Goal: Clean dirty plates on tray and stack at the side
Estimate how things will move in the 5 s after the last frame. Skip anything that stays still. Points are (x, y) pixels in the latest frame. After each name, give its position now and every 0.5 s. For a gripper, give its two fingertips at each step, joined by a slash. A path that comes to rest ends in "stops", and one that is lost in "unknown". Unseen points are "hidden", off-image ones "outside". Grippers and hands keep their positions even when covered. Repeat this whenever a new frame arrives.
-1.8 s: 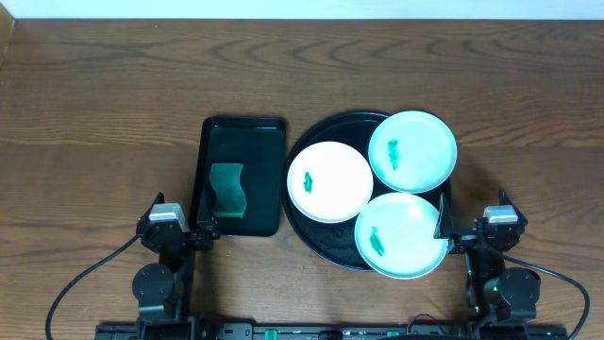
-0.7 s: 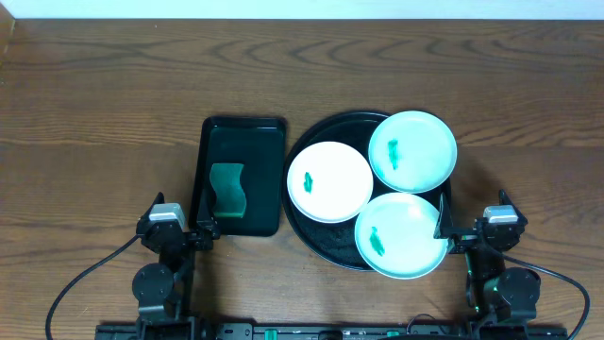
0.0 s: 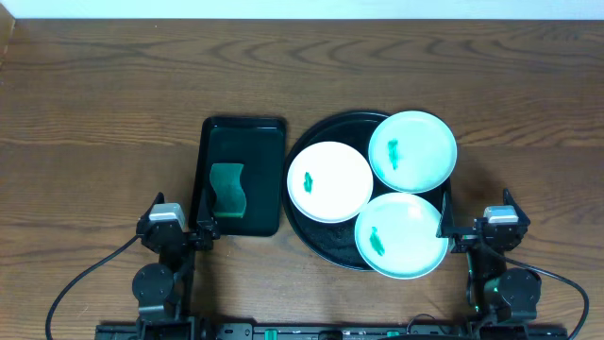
robot's right gripper: (446, 193)/(501, 190) (446, 194)/(501, 191) (444, 193)/(499, 189) (440, 195)/(494, 189) (447, 194)/(505, 185) (466, 193)/(535, 183) (488, 189)/(571, 172) (462, 168)/(533, 137) (433, 161)/(485, 145) (426, 163)/(445, 161) (416, 166)/(416, 166)

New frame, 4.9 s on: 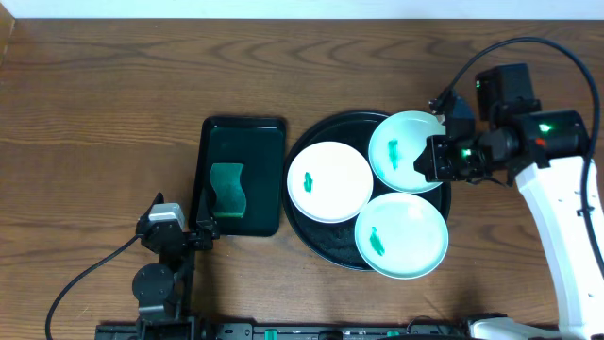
robot's left gripper: (162, 195)/(203, 192) (162, 195)/(203, 192) (162, 195)/(203, 192) (162, 195)/(203, 192) (162, 195)/(203, 192) (162, 195)/(203, 192) (162, 195)/(203, 192) (166, 186)/(208, 186) (174, 182)/(214, 191) (156, 164)/(202, 171) (163, 157)/(210, 158)
robot's right gripper: (416, 166)/(416, 166) (391, 172)/(415, 171) (380, 148)/(407, 145) (385, 139)/(413, 136) (384, 156)/(399, 155) (365, 165)/(379, 164) (364, 164)/(382, 163) stops

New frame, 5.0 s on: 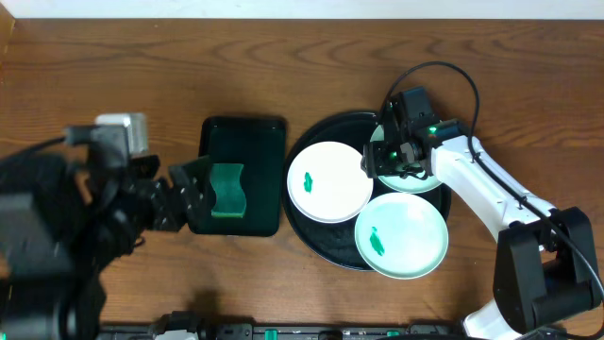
robot's left gripper: (163, 157)/(210, 158) (187, 178)/(226, 168) (198, 180)/(224, 172) (198, 178)/(220, 171) (201, 176)/(217, 172) stops
robot's right gripper: (362, 165)/(386, 163) (364, 170)/(382, 170) (360, 179)/(377, 178) (362, 181)/(380, 182) (364, 181)/(379, 182) (351, 180)/(386, 181) (364, 181)/(375, 181) (367, 182)/(375, 183) stops

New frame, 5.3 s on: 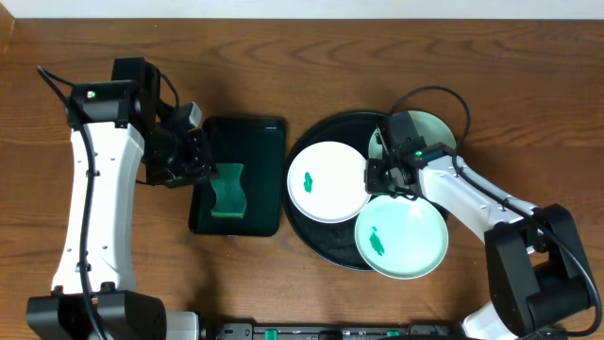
robot's left gripper: (204, 177)/(216, 174) (204, 177)/(216, 174) (200, 176)/(215, 172) (197, 185)/(231, 176) (196, 183)/(232, 173) (196, 183)/(232, 173) (196, 183)/(232, 173) (196, 173)/(232, 164) (195, 179)/(234, 166) (200, 187)/(237, 174) (218, 180)/(245, 175)

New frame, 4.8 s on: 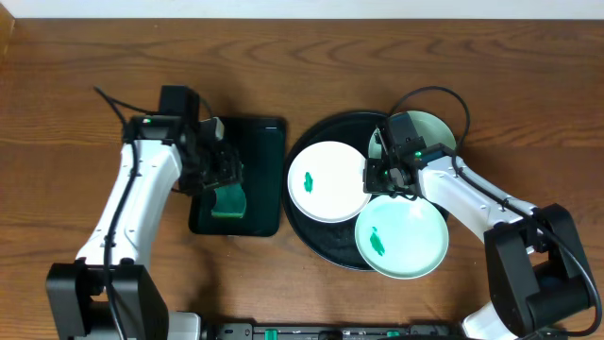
green sponge: (227, 190) (227, 190) (227, 190) (227, 190) (227, 190) (227, 190) (227, 190) (227, 190) (228, 191) (224, 175) (217, 144)
robot's left gripper: (216, 183)/(242, 177) (208, 179)/(233, 172) (213, 188)/(233, 182) (216, 185)/(232, 180) (216, 184)/(233, 180) (216, 186)/(234, 181) (218, 191)/(235, 186) (220, 192)/(235, 188) (226, 191)/(228, 190) (220, 170)/(222, 170) (215, 143)/(217, 142)

